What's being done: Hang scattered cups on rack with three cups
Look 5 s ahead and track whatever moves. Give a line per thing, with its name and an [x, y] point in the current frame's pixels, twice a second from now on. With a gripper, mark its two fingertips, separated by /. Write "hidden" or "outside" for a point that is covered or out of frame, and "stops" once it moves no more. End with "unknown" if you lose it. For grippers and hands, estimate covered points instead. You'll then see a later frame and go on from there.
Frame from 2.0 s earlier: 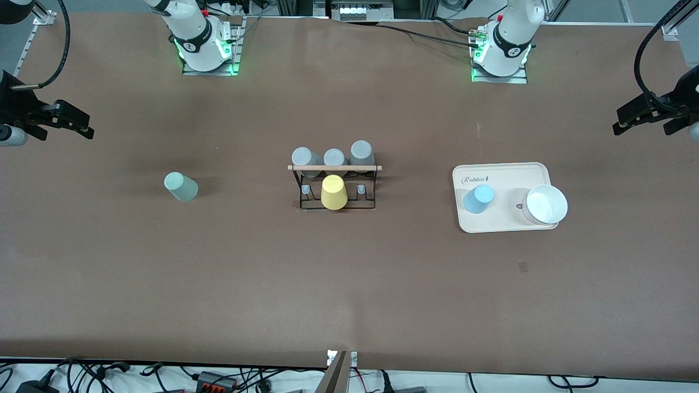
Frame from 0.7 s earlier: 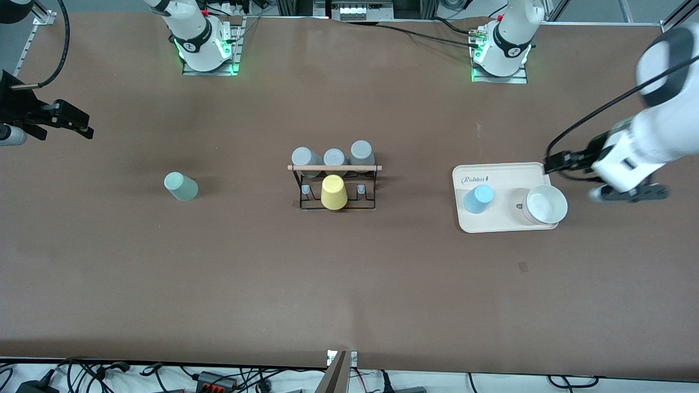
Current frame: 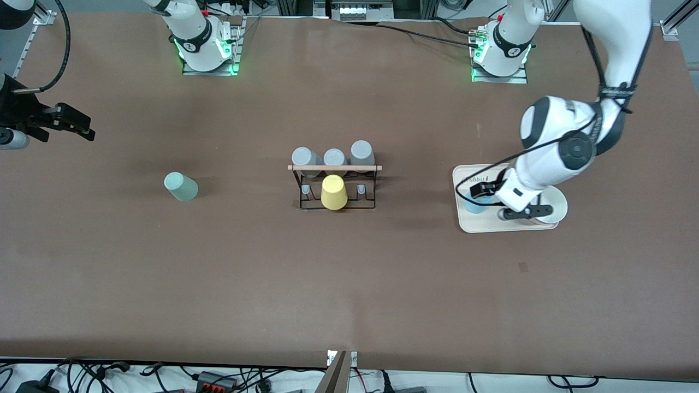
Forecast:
light blue cup: [478, 199] [478, 199] [477, 200] [475, 202] [473, 203] [422, 197] [377, 194] hidden hidden hidden hidden
robot's left gripper: [474, 196]/[503, 193] [470, 192]/[499, 190] [469, 194]/[495, 192] [474, 196]/[493, 194] [474, 196]/[496, 191] [412, 189]/[433, 179] [366, 187]/[385, 175] [354, 187]/[372, 175] [350, 193]/[368, 181] [348, 191]/[365, 179] [349, 196]/[372, 180]

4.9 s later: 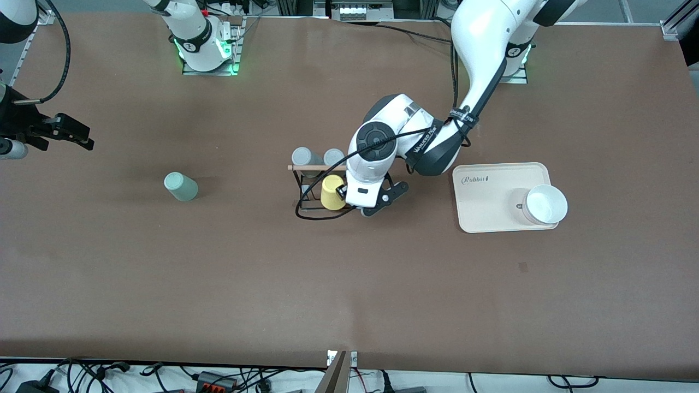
mint green cup: [181, 187] [181, 187] [181, 187] [181, 187] [181, 187] [181, 187] [181, 187] [181, 187] [181, 187] [201, 192] [221, 197]
robot's left gripper: [349, 194]/[369, 179] [382, 209]/[408, 188] [461, 214]/[492, 192] [530, 197]/[568, 182] [591, 144]/[636, 139] [606, 117]/[651, 116] [607, 114]/[653, 114] [616, 102]/[665, 101] [614, 107]/[661, 106] stops
robot's right gripper: [48, 146]/[90, 146] [48, 146]/[90, 146] [55, 148]/[96, 147] [68, 154]/[107, 153] [106, 176]/[141, 174] [129, 186]/[161, 184] [156, 187]/[185, 186] [161, 184]/[190, 183] [164, 183]/[191, 183] [162, 189]/[182, 188] [183, 194]/[208, 192]

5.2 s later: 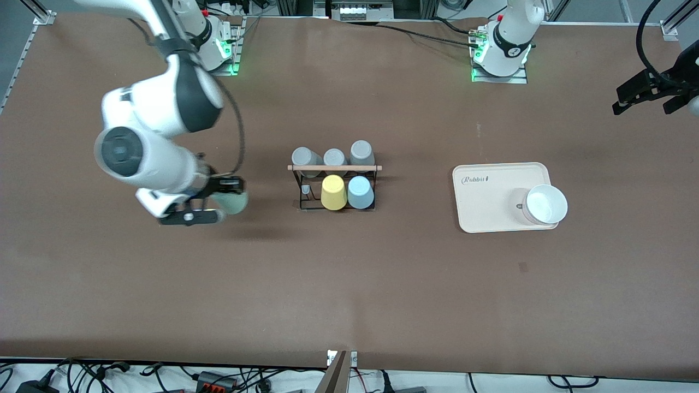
mint green cup: [228, 199] [284, 192] [305, 190] stops
robot's left gripper: [616, 111]/[663, 110] [614, 113]/[662, 112] [615, 113]/[662, 112] [615, 113]/[662, 112] [615, 113]/[662, 112] [615, 113]/[662, 112] [615, 113]/[662, 112] [617, 114]/[664, 112] [624, 123]/[671, 121] [625, 130]/[672, 128] [627, 129]/[675, 127]
robot's right gripper: [212, 191]/[237, 191] [269, 182]/[294, 183] [289, 181]/[312, 183] [290, 187]/[312, 189] [294, 186]/[316, 189] [289, 187]/[319, 191] [258, 199]/[292, 207] [180, 209]/[215, 221] [108, 212]/[145, 222] [37, 203]/[80, 205] [42, 184]/[85, 185]

